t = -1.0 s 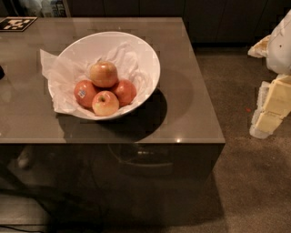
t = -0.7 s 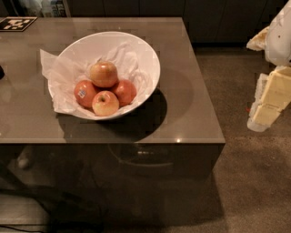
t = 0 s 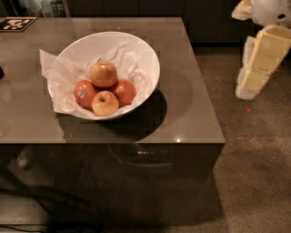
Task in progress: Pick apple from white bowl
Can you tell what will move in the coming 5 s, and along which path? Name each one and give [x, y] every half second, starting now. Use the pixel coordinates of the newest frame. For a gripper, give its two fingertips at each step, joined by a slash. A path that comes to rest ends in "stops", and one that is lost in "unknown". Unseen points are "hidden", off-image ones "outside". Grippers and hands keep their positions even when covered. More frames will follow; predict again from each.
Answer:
robot gripper: [245, 96]/[233, 15] [218, 71]/[209, 4] [195, 62]/[186, 0] [174, 60]/[165, 0] [146, 61]/[135, 6] [139, 65]/[131, 10] [128, 75]/[122, 24] [126, 76]/[120, 26] [118, 81]/[114, 32] [113, 87]/[111, 39] [109, 93]/[109, 47]

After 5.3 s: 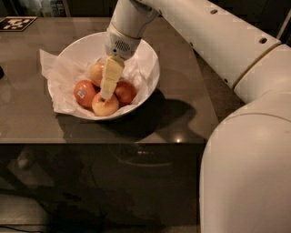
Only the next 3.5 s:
red-yellow apple: [104, 74] [104, 74] [104, 74] [104, 74] [104, 72] [101, 68] [98, 59] [97, 51]
robot gripper: [105, 97]/[107, 52] [105, 98]/[106, 54] [104, 97]/[105, 58] [103, 92]/[105, 63] [104, 88]/[105, 66] [100, 86]/[103, 62] [98, 78]/[101, 53] [97, 71]/[100, 45]

